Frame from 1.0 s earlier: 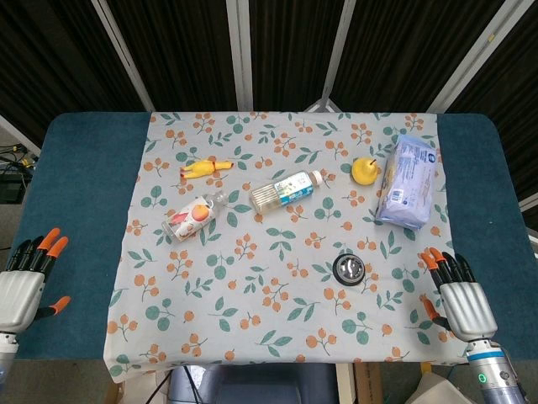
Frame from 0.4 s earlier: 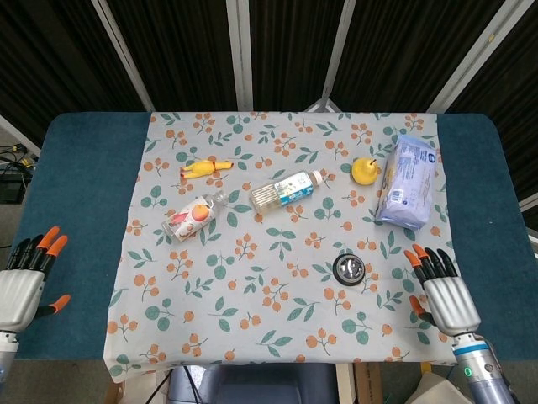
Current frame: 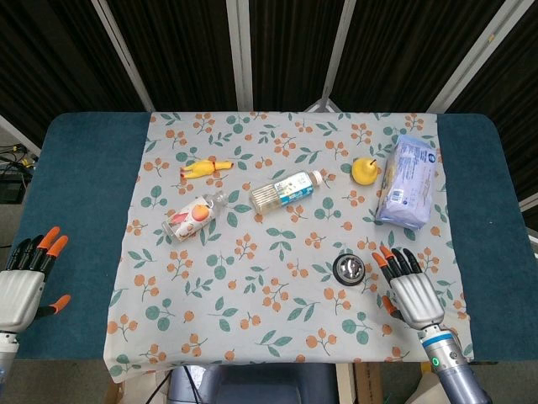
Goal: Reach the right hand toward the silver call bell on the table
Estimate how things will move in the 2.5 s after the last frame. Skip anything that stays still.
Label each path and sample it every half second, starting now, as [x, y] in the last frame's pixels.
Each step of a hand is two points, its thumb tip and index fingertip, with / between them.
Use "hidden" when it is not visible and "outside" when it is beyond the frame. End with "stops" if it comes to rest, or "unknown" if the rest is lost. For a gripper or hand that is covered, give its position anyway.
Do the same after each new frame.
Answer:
right robot hand: [384, 297]/[374, 254] [372, 300]/[359, 259] [368, 300]/[355, 259] [368, 304]/[353, 262] [376, 297]/[363, 255] [388, 285]/[379, 242]

